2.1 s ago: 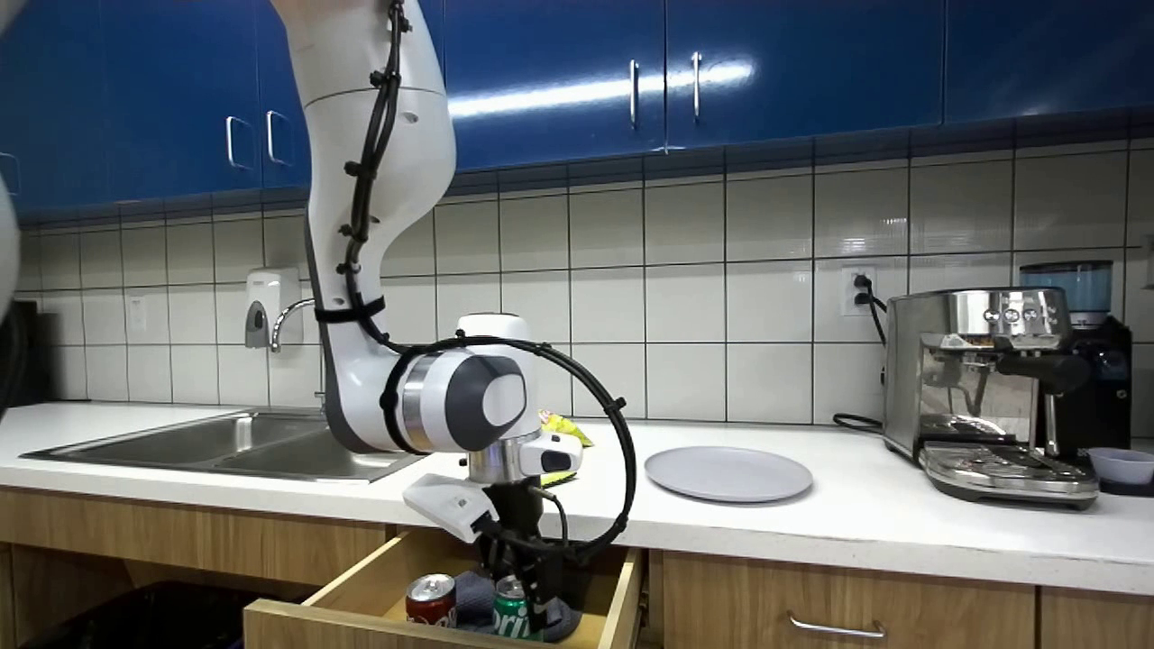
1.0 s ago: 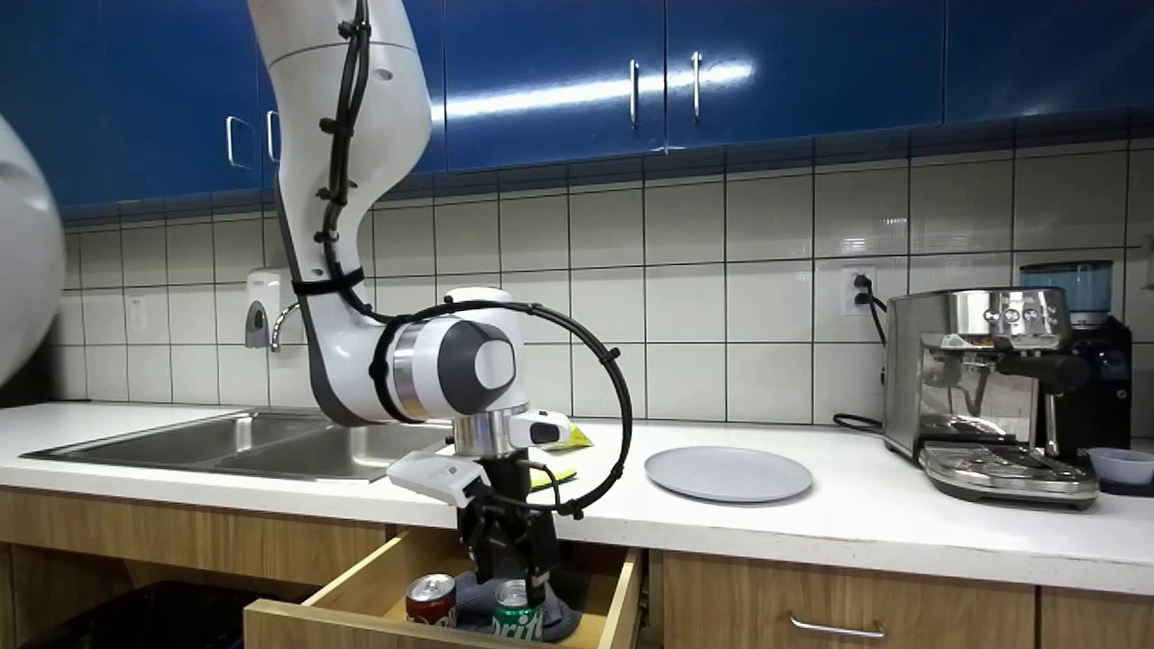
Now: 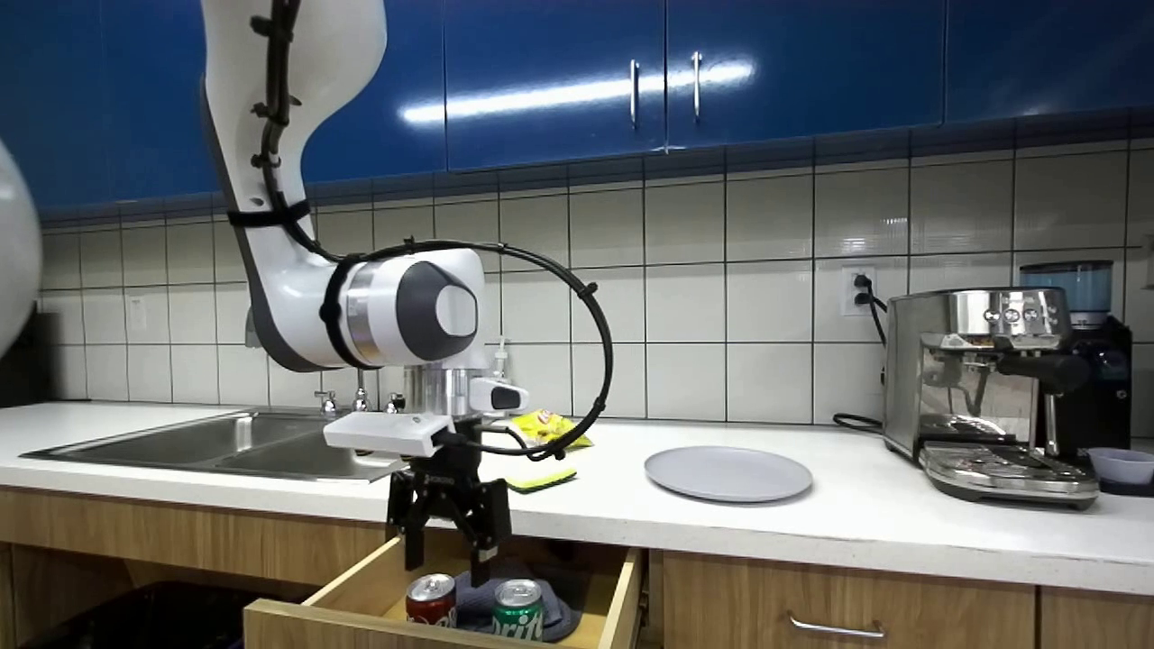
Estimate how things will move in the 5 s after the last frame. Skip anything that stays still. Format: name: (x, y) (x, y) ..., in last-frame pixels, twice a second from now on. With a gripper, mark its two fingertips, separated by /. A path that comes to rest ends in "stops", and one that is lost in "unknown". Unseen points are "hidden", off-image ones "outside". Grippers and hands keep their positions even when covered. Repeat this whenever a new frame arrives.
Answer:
wooden drawer: (469, 609) (469, 609) (469, 609) (469, 609) (470, 609) (476, 607) (482, 605) (487, 603) stops
green Sprite can: (517, 622) (517, 622) (517, 622) (517, 622) (519, 621) (525, 611) (533, 600) (538, 592) stops
red soda can: (431, 615) (431, 615) (431, 615) (431, 615) (432, 613) (441, 604) (451, 593) (457, 586) (460, 584) stops
gray cloth: (512, 606) (512, 606) (512, 606) (512, 606) (513, 604) (519, 596) (526, 589) (531, 583) stops
gripper: (480, 583)/(416, 570) (441, 611)/(368, 593) (432, 641)/(353, 620) outside/(346, 641) outside outside/(375, 643) (466, 637)/(397, 627) (492, 624)/(426, 614) (496, 619)/(428, 611) (500, 615)/(430, 611) (506, 606)/(437, 605)

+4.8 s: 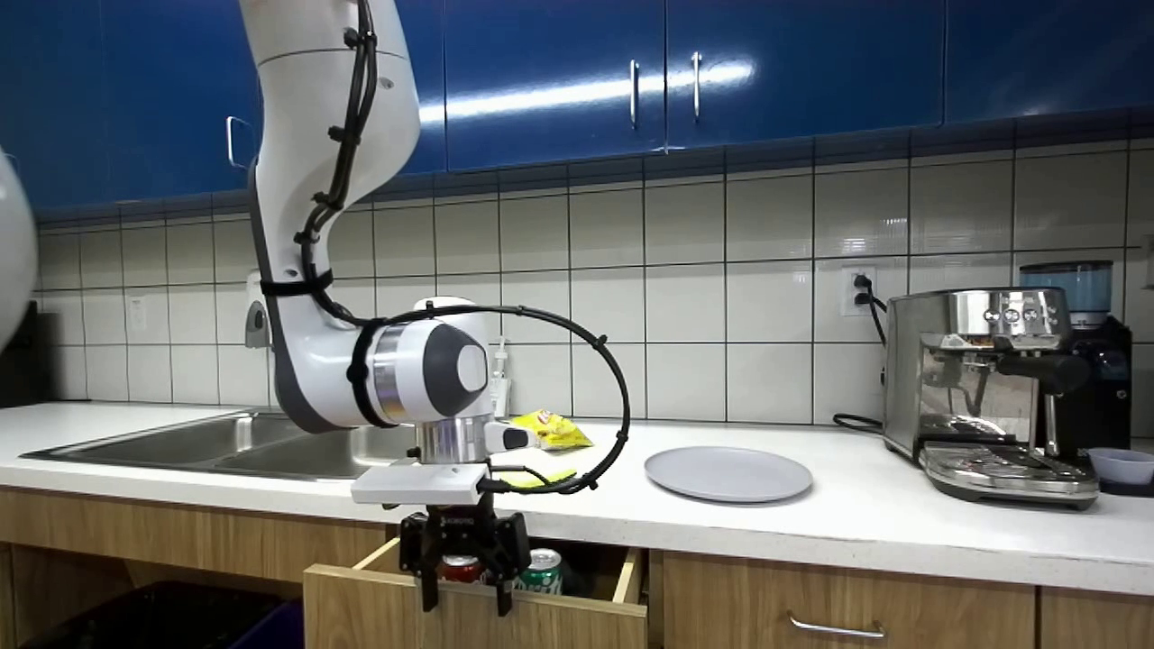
green Sprite can: (541, 588) (545, 580) (549, 574) (554, 567) stops
red soda can: (462, 582) (469, 575) (477, 567) (483, 560) stops
gripper: (503, 611)/(432, 609) (510, 599)/(442, 599) (518, 589)/(452, 590) (526, 579)/(462, 580) (536, 570)/(475, 571) (539, 571)/(478, 571) (531, 559)/(471, 554) (529, 517)/(470, 513) (530, 475)/(471, 473) stops

